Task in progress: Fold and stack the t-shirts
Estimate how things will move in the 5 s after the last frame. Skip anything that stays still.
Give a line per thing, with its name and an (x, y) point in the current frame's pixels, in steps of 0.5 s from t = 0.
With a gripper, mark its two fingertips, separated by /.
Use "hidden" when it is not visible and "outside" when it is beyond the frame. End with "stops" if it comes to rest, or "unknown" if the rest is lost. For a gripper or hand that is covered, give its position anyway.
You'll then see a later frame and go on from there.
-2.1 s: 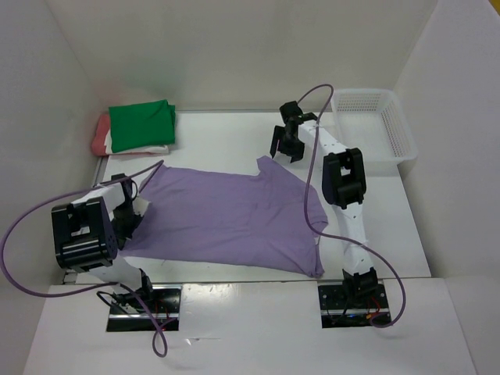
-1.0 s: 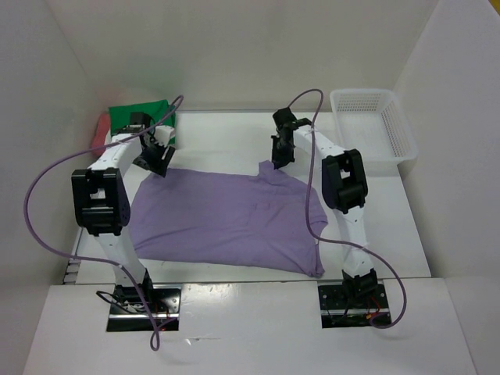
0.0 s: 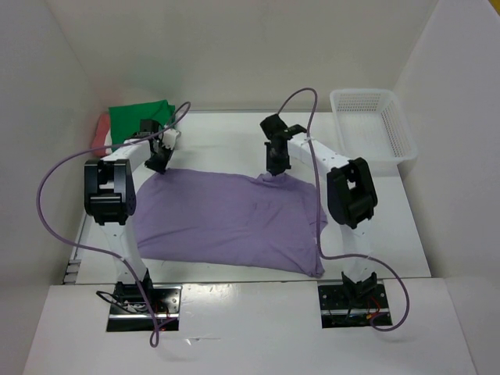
purple t-shirt: (227, 220) (226, 228) (224, 233) stops
robot's left gripper: (163, 173)/(163, 173) (152, 181)/(152, 181) (148, 197)/(148, 197) (145, 215)/(145, 215) (142, 216)/(142, 216) (144, 216)/(144, 216) (144, 216)/(145, 216) (144, 216)/(145, 216) (141, 214)/(142, 215) (140, 214)/(141, 216) (132, 221)/(136, 225)
robot's right gripper: (273, 174)/(273, 174) (274, 215)/(274, 215) (273, 231)/(276, 231) (268, 207)/(276, 208) (254, 199)/(266, 200) (248, 210)/(258, 210) (254, 210)/(254, 210) (260, 213)/(260, 213) (296, 245)/(296, 245) (297, 253)/(302, 254) (289, 235)/(298, 237)

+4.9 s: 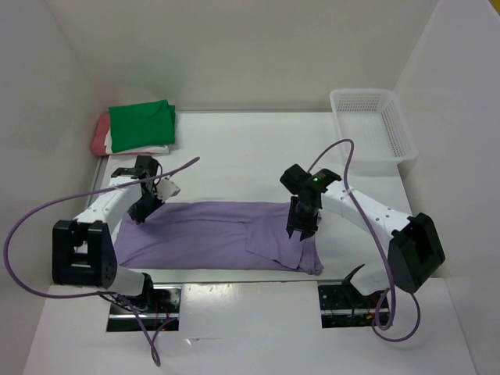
robot's left gripper: (136, 220)/(139, 223) (134, 210)/(143, 219) (132, 220)/(134, 222) (125, 216)/(129, 219) (136, 200)/(145, 207) (141, 212)/(143, 213) (138, 211)/(138, 211) (120, 210)/(120, 210) (116, 200)/(122, 200) (139, 202)/(142, 203) (131, 204)/(132, 205)
robot's right gripper: (291, 237)/(300, 239) (288, 229)/(297, 232) (290, 230)/(298, 232) (297, 224)/(305, 227) (307, 204)/(321, 211) (305, 207)/(322, 214) (311, 211)/(311, 211) stops

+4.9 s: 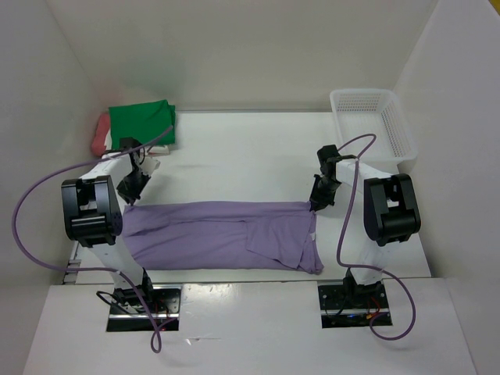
purple t-shirt: (221, 236) (221, 236) (221, 236) (221, 233) (222, 221) (223, 218) (219, 215) (211, 210) (205, 201) (207, 193) (208, 192)
robot's left gripper: (131, 203)/(132, 204) (130, 201)/(137, 205) (131, 210)/(135, 211) (127, 202)/(127, 202) (128, 210)/(128, 210) (121, 206)/(127, 206) (126, 191)/(135, 192) (125, 203)/(133, 205) (119, 218)/(128, 220) (133, 215)/(143, 218) (144, 223)/(149, 225)
robot's right gripper: (313, 210)/(313, 210) (313, 210)/(313, 210) (313, 210)/(313, 210) (314, 209)/(314, 209) (311, 186)/(311, 186) (304, 171)/(318, 175) (307, 220)/(320, 230) (309, 226)/(309, 226) (275, 143)/(282, 146) (269, 126)/(294, 128) (213, 232)/(225, 231)

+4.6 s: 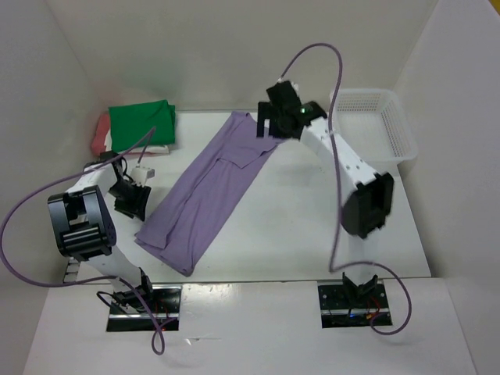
purple t-shirt: (208, 192) (208, 192) (208, 192) (215, 193) (236, 196) stops
robot's left gripper: (135, 217)/(144, 219) (145, 224)/(149, 225) (147, 224)/(149, 225) (140, 222)/(149, 226) (155, 203)/(164, 215) (183, 226)/(184, 245) (193, 230)/(186, 250) (204, 244)/(186, 255) (209, 266)/(191, 270) (211, 269)/(202, 270) (206, 269)/(206, 269)
robot's right gripper: (262, 135)/(289, 136) (207, 240)/(220, 239) (187, 266)/(201, 269) (209, 265)/(209, 265) (261, 269)/(263, 270) (281, 271)/(283, 272) (261, 255)/(270, 256) (261, 255)/(272, 258) (265, 261)/(277, 264) (263, 269)/(280, 272) (261, 280)/(261, 280)

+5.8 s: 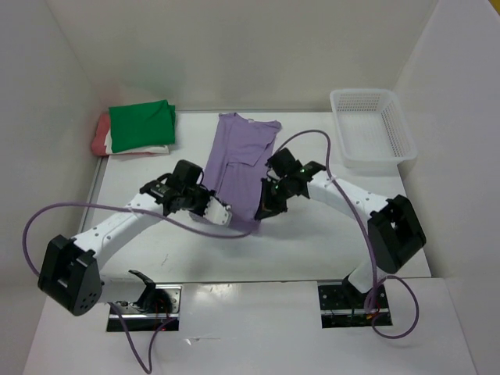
robot's left gripper: (207, 199)/(207, 199) (213, 170)/(213, 170) (220, 164)/(220, 164) (208, 134)/(211, 152) (177, 145)/(184, 162) (196, 191)/(204, 205) (200, 199)/(206, 211) (199, 198)/(206, 214) (203, 193)/(199, 216) (207, 192)/(200, 209) (203, 207)/(203, 207)
robot's right gripper: (256, 218)/(256, 218) (261, 193)/(261, 193) (265, 187)/(267, 187) (269, 161)/(272, 162) (229, 182)/(229, 182) (223, 176)/(223, 176) (224, 161)/(224, 161) (232, 165)/(232, 165) (256, 198)/(266, 199) (250, 211)/(261, 215) (255, 221)/(255, 221)

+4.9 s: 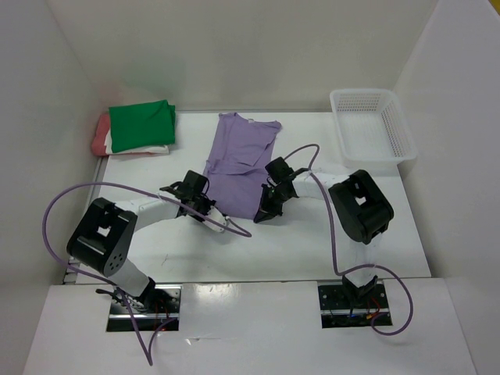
purple t-shirt: (237, 166) (236, 180) (235, 189) (236, 192) (234, 198) (231, 198) (230, 192) (231, 188) (232, 186) (231, 186) (236, 181)
robot's left gripper: (202, 205)/(202, 205) (213, 228)/(213, 228) (206, 244)/(206, 244) (208, 217)/(208, 217) (204, 202)/(204, 202) (203, 174)/(203, 174) (206, 161)/(206, 161) (212, 153)/(214, 155) (197, 133)/(212, 147) (198, 178)/(212, 187) (201, 191)/(214, 198)
robot's right gripper: (255, 221)/(255, 221) (263, 230)/(263, 230) (272, 240)/(272, 240) (268, 224)/(268, 224) (267, 216)/(267, 216) (264, 195)/(264, 195) (262, 180)/(262, 180) (267, 170)/(269, 172) (274, 161)/(280, 165) (257, 193)/(268, 200) (265, 186)/(265, 186)

